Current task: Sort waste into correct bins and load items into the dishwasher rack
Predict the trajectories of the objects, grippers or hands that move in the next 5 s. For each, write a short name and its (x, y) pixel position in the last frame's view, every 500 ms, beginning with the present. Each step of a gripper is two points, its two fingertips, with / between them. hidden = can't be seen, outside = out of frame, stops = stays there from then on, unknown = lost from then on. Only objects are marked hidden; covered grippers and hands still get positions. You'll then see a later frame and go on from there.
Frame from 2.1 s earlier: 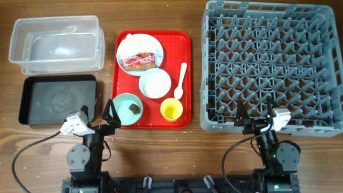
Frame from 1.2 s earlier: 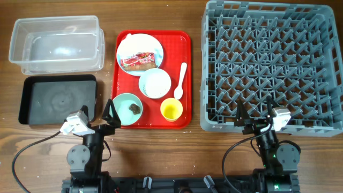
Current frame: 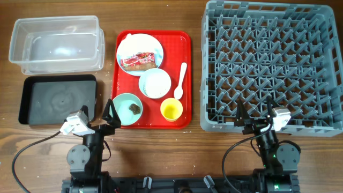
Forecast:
crumpled white napkin: (138, 46) (138, 46) (138, 46) (138, 46) (138, 46) (138, 46) (132, 40) (118, 27) (104, 14) (92, 22) (82, 34)
red snack wrapper: (138, 60) (138, 60) (138, 60) (138, 60) (138, 60) (138, 60) (134, 53) (124, 37) (114, 21) hidden hidden
robot's left gripper: (86, 105)/(110, 100) (86, 105)/(110, 100) (86, 105)/(110, 100) (83, 97)/(110, 95) (101, 41)/(127, 44) (123, 31)/(143, 40) (133, 38)/(150, 52) (144, 51)/(144, 51) (124, 19)/(124, 19) (62, 22)/(69, 21) (59, 28)/(84, 21)
robot's right gripper: (240, 100)/(267, 96) (240, 100)/(267, 96) (240, 99)/(267, 96) (234, 101)/(262, 92) (237, 79)/(266, 71) (229, 80)/(254, 77) (228, 81)/(252, 78) (229, 81)/(253, 78) (229, 80)/(253, 78) (229, 79)/(253, 77) (229, 78)/(254, 76)

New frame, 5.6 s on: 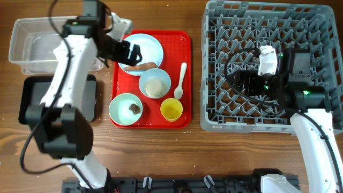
brownish carrot: (140, 67) (140, 67) (141, 67) (143, 65) (143, 66) (144, 65) (145, 61) (140, 39) hidden hidden (74, 95)
robot's left gripper: (120, 53)/(142, 60) (125, 58)/(142, 68) (128, 56)/(143, 66) (134, 55)/(146, 64) (122, 45)/(141, 55) (127, 59)/(143, 72) (136, 63)/(140, 66) (138, 56)/(138, 57) (81, 52)/(82, 52) (71, 97)/(71, 96) (71, 110)/(73, 91)

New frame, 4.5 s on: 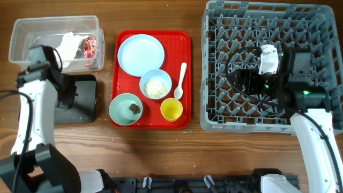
mint green bowl: (126, 109) (126, 109) (126, 109) (126, 109) (126, 109) (126, 109) (125, 108) (98, 92) (57, 83) (68, 82) (119, 93)
dark brown food scrap: (135, 109) (135, 109) (135, 109) (135, 109) hidden hidden hidden (98, 94) hidden (65, 96) hidden
robot's left gripper: (71, 97)/(71, 96) (71, 110)/(73, 91) (95, 70)/(117, 60) (127, 84)/(153, 85) (136, 103)/(151, 103) (140, 109)/(148, 109) (140, 108)/(140, 108) (104, 81)/(104, 81) (48, 75)/(48, 75) (52, 71)/(52, 71) (132, 89)/(132, 89)

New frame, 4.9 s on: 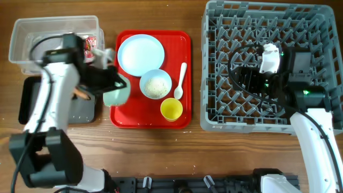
mint green bowl: (116, 90) (131, 106) stops
light blue bowl: (155, 84) (155, 84) (156, 83) (156, 81) (157, 79) (117, 81) (79, 84) (61, 83) (58, 77) (56, 79) (55, 79)
white rice: (155, 88) (155, 88) (156, 86) (156, 85) (156, 82) (116, 83) (78, 91) (63, 104) stops
robot's left gripper: (125, 85)/(125, 85) (137, 104)/(147, 104) (145, 70)/(161, 73) (167, 86)/(174, 89) (170, 83)/(171, 84) (152, 65)/(152, 65) (80, 72)/(80, 72) (56, 74)/(56, 74) (44, 71)/(44, 71) stops

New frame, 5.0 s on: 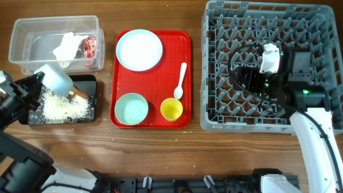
light blue bowl: (55, 79) (75, 72) (125, 62) (151, 80) stops
yellow cup: (171, 109) (171, 109) (171, 109) (171, 109) (171, 109) (171, 109) (171, 109) (173, 108) (172, 92) (170, 79) (169, 76)
robot's left gripper: (43, 73)/(43, 73) (73, 65)/(73, 65) (136, 60)/(136, 60) (162, 83)/(165, 84) (154, 76)/(168, 80) (152, 95)/(167, 96) (160, 104)/(168, 104) (164, 107)/(164, 107) (164, 93)/(164, 93) (165, 77)/(165, 77) (164, 76)/(164, 76)
robot's right gripper: (230, 74)/(255, 74) (230, 74)/(255, 74) (230, 74)/(255, 74) (230, 74)/(255, 75) (230, 74)/(255, 75) (230, 74)/(255, 75) (230, 74)/(255, 75) (230, 74)/(255, 75) (225, 72)/(248, 72) (199, 67)/(212, 53) (177, 77)/(180, 59)

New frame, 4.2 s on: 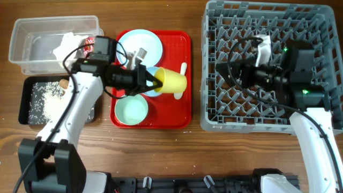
yellow cup: (170, 81) (170, 78) (169, 75) (168, 72) (168, 72) (187, 63) (211, 68) (223, 89) (224, 104) (218, 109) (218, 110)
robot's left gripper: (162, 84)/(162, 84) (165, 76)/(165, 76) (164, 76)/(164, 76) (164, 76)/(164, 76) (165, 77)/(164, 75) (162, 76)/(161, 73) (145, 78)/(150, 76) (135, 81)/(142, 79) (133, 81)/(141, 79) (133, 81)/(141, 79) (117, 76)/(135, 70)
robot's right gripper: (216, 66)/(234, 61) (189, 71)/(199, 54) (176, 78)/(177, 63) (174, 81)/(174, 67) (172, 81)/(173, 69) (194, 65)/(197, 57) (215, 69)/(226, 68) (225, 95)/(240, 96) (221, 106)/(237, 106) (213, 92)/(240, 93) (168, 61)/(191, 59)

